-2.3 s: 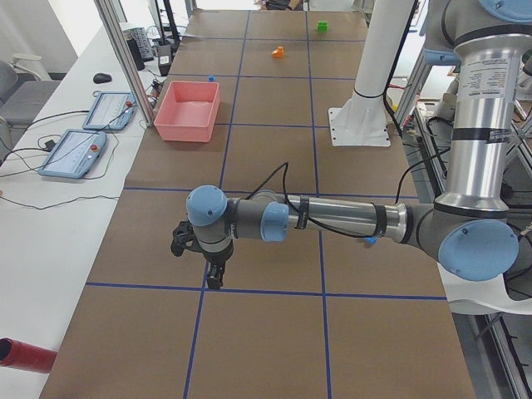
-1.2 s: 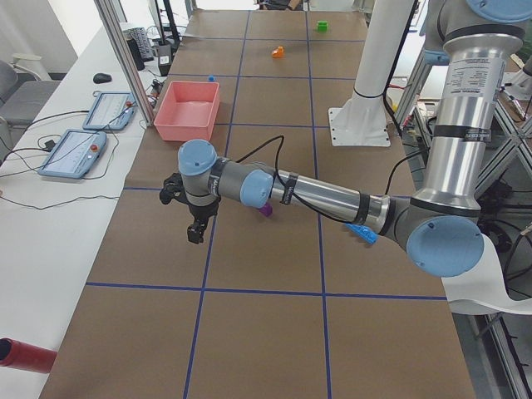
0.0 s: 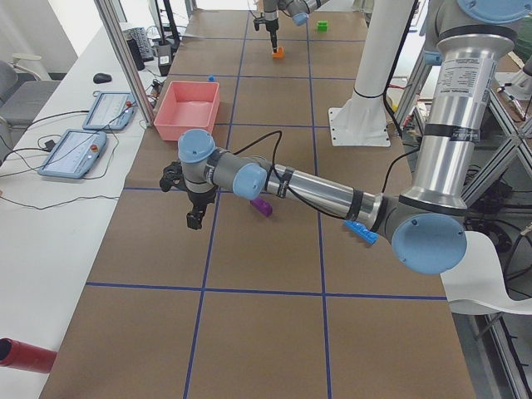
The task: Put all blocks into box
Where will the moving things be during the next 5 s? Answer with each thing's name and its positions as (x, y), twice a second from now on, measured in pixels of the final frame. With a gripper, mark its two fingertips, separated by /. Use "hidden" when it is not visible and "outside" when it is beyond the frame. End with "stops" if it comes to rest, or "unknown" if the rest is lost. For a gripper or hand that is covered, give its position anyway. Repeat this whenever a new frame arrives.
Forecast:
orange block: (278, 52) (277, 53) (272, 50) (260, 39) (247, 28) (236, 25) (226, 28) (213, 43) (201, 59) (188, 75) (188, 89)
purple block: (261, 206) (261, 206) (261, 206) (261, 206) (261, 206) (261, 206) (261, 206) (262, 199) (263, 191) (263, 183) (238, 152)
robot's left gripper: (199, 227)/(211, 203) (199, 226)/(211, 203) (199, 225)/(211, 202) (211, 206)/(222, 185) (236, 196)/(247, 178) (251, 201)/(264, 186) (255, 209)/(268, 195) (259, 213)/(272, 200) (266, 210)/(271, 205) (266, 192)/(271, 186) (243, 154)/(248, 147)
robot's right gripper: (275, 54)/(275, 46) (280, 58)/(279, 50) (281, 57)/(280, 54) (273, 47)/(273, 45) (256, 32)/(257, 31) (237, 26)/(239, 24) (230, 33)/(232, 31) (221, 43)/(223, 41) (204, 59)/(206, 56) (192, 80)/(193, 77) (190, 95)/(191, 89)

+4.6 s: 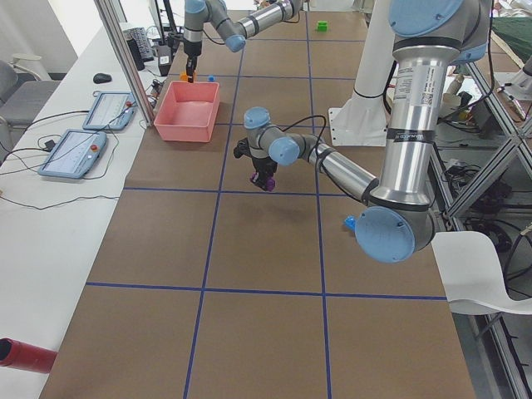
orange block: (186, 77) (188, 90) (189, 104) (191, 117) (191, 117) (191, 117) (191, 117) (191, 115) (191, 111) stops
purple block: (263, 182) (235, 149) (206, 115) (177, 82) (179, 87) (182, 93) (183, 96) (183, 98) hidden hidden hidden
small blue block: (211, 79) hidden hidden hidden hidden hidden hidden hidden hidden hidden (185, 66)
robot's left gripper: (264, 189)/(269, 183) (240, 148)/(244, 141) (213, 103)/(215, 96) (186, 90)/(188, 83) (187, 91)/(188, 85) (189, 102)/(190, 96) (188, 106)/(189, 100) (189, 107)/(191, 98) (189, 103)/(192, 88) (191, 97)/(195, 82) (213, 130)/(222, 117)
robot's right gripper: (191, 83)/(192, 80) (190, 95)/(192, 89) (189, 78)/(192, 69) (200, 56)/(198, 46) (209, 63)/(206, 54) (213, 78)/(211, 68) (213, 85)/(211, 75) (212, 87)/(211, 79) (209, 81)/(209, 77) (198, 64)/(198, 61) (184, 70)/(185, 66)

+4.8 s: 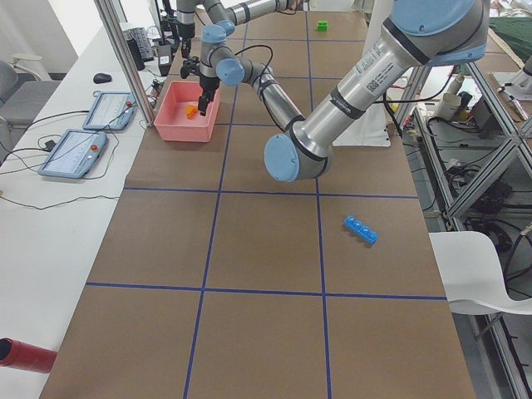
small blue block: (185, 61) (184, 76) (184, 90) (191, 99) (198, 107) (205, 116) stops
long blue block: (361, 230) (361, 230) (361, 230) (361, 230) (361, 230) (361, 230) (361, 224) (361, 218) (362, 212) (332, 181) (302, 150)
robot's left gripper: (203, 115)/(210, 101) (240, 162)/(251, 147) (276, 197)/(286, 180) (316, 220)/(324, 203) (340, 229)/(347, 211) (352, 228)/(359, 210) (353, 231)/(360, 214) (355, 229)/(359, 219) (357, 212)/(359, 206) (353, 194)/(354, 188) (316, 166)/(318, 159)
robot's right gripper: (188, 65)/(188, 62) (182, 82)/(183, 78) (184, 93)/(185, 90) (186, 99)/(187, 95) (182, 96)/(186, 86) (190, 78)/(192, 67) (219, 47)/(218, 35) (235, 25)/(232, 13) (247, 7)/outside (269, 4)/outside (291, 11)/(286, 4)

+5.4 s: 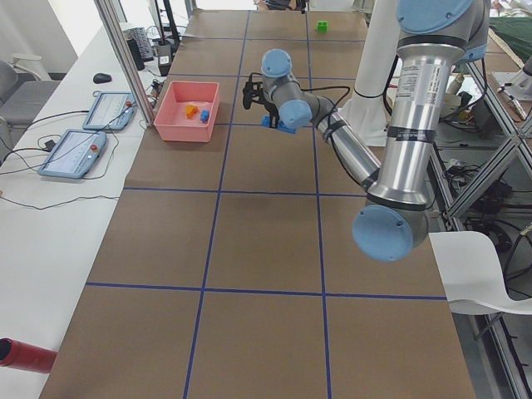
long blue block: (278, 126) (233, 80) (201, 54) (194, 65) (187, 76) (194, 87) (202, 99) (205, 103) (205, 103) hidden hidden
green block: (322, 26) (322, 26) (322, 26) (322, 26) (322, 26) (322, 26) (322, 26) (314, 22) (303, 17) hidden hidden
robot's left gripper: (274, 126)/(275, 119) (227, 75)/(227, 68) (189, 47)/(189, 40) (175, 55)/(175, 48) (183, 76)/(183, 70) (187, 86)/(187, 74) (188, 86)/(188, 68) (189, 78)/(190, 60) (192, 74)/(193, 56) (194, 92)/(194, 73) (175, 132)/(178, 112)
robot's right gripper: (304, 15)/(299, 9) (312, 20)/(308, 14) (319, 23)/(315, 18) (322, 24)/(318, 20) (322, 25)/(318, 21) (321, 25)/(318, 21) (321, 26)/(319, 24) (319, 26)/(318, 25) (307, 21)/(305, 19) (270, 3)/(269, 2) (235, 2)/outside

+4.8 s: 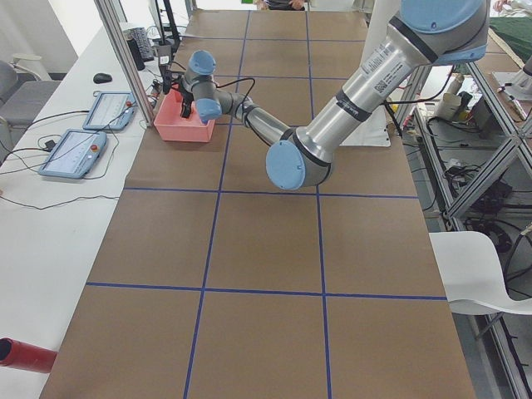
green block: hidden hidden hidden (192, 79) (204, 94) (209, 101) stops
robot's left gripper: (183, 115)/(184, 95) (171, 175)/(176, 153) (188, 243)/(197, 220) (208, 277)/(215, 252) (214, 289)/(220, 264) (219, 299)/(229, 273) (226, 299)/(239, 272) (245, 279)/(255, 252) stops
robot's right gripper: outside (218, 19)/(218, 17) (193, 52)/(194, 49) (185, 74)/(186, 72) (185, 69)/(186, 61) (200, 34)/(197, 25) (228, 15)/(223, 8) (252, 16)/(248, 10) (267, 9)/(266, 4) (266, 5)/outside (263, 3)/outside

